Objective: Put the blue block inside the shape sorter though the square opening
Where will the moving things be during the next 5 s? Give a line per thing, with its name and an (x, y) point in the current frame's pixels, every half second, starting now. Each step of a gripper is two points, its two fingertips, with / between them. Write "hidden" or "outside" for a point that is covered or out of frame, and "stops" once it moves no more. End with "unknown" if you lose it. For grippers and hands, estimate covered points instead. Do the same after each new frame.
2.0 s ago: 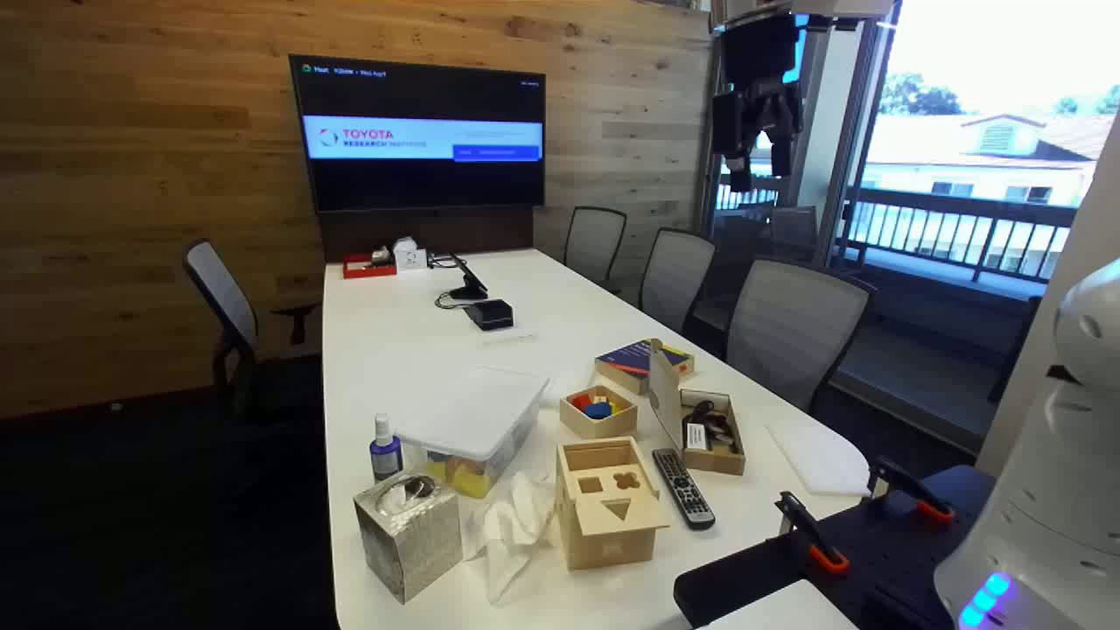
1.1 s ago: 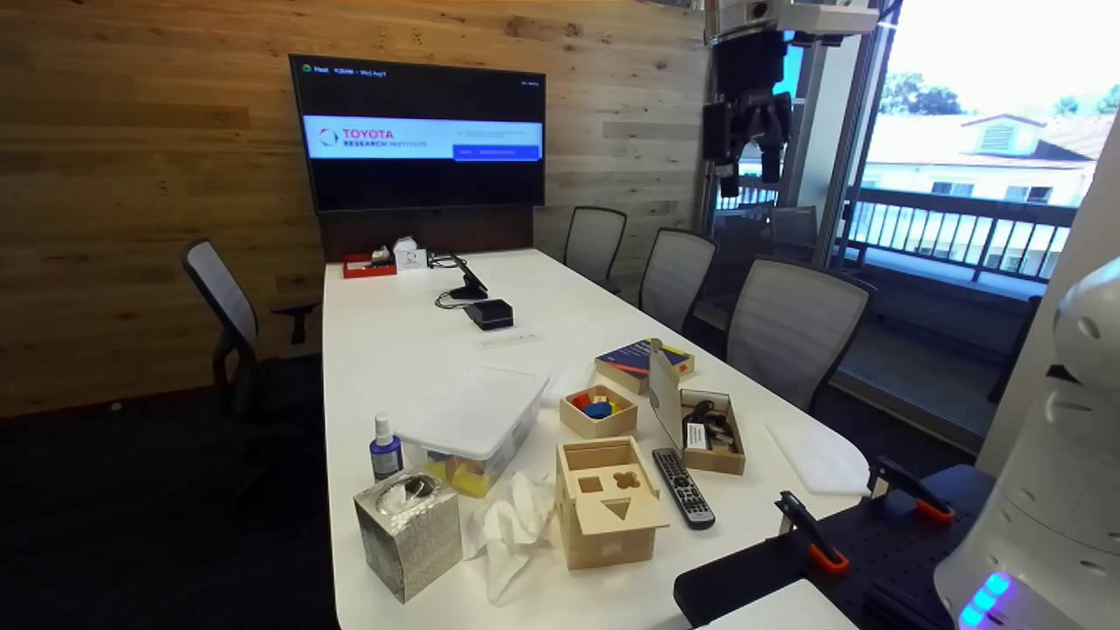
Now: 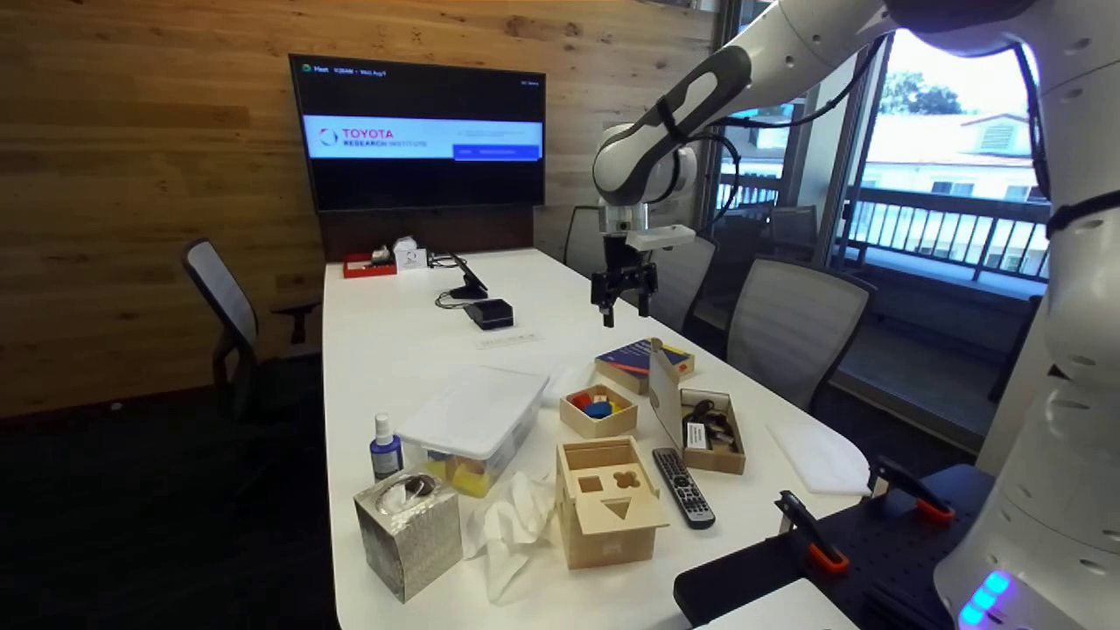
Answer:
blue block: (599, 413) (599, 413) (599, 413) (599, 413) (599, 413) (599, 412) (598, 405) (595, 390) (593, 374) stops
gripper: (643, 316)/(611, 325) (621, 353)/(591, 362) (617, 379)/(588, 389) (617, 390)/(590, 400) (616, 403)/(589, 413) (610, 405)/(588, 414) (607, 417)/(597, 420) (605, 413)/(594, 416) (604, 381)/(594, 383) (622, 385)/(612, 384) (627, 386)/(617, 381)

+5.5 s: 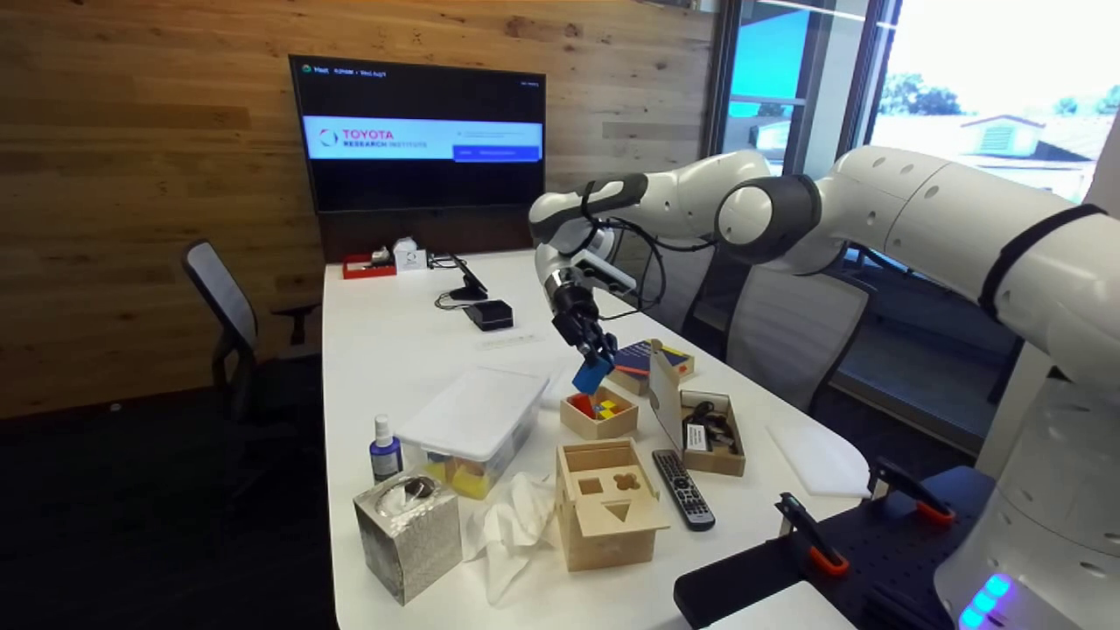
blue block: (591, 373) (552, 399) (566, 413) (593, 425) (605, 438) (610, 451) (607, 451) (603, 450) (599, 458) stops
gripper: (607, 372)/(594, 366) (562, 397)/(544, 394) (569, 408)/(550, 406) (602, 413)/(581, 411) (622, 443)/(600, 443) (623, 454)/(602, 456) (622, 445)/(602, 446) (619, 449)/(599, 450) (613, 459)/(592, 459) stops

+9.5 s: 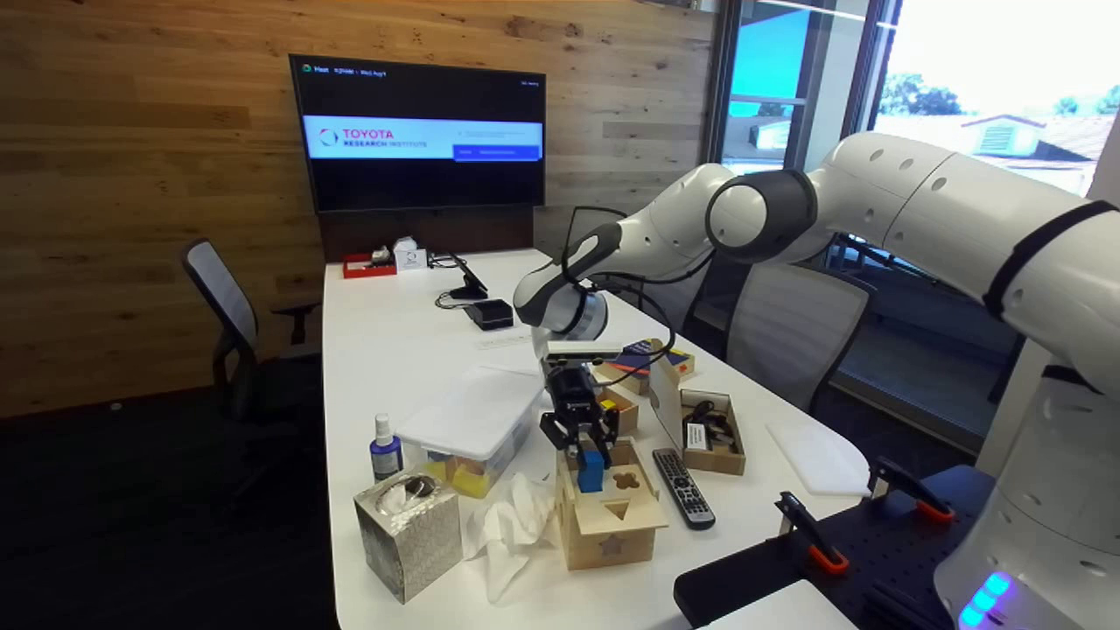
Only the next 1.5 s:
gripper: (606, 468)/(584, 470) (616, 459)/(567, 463) (606, 422)/(556, 424) (606, 351)/(558, 352)

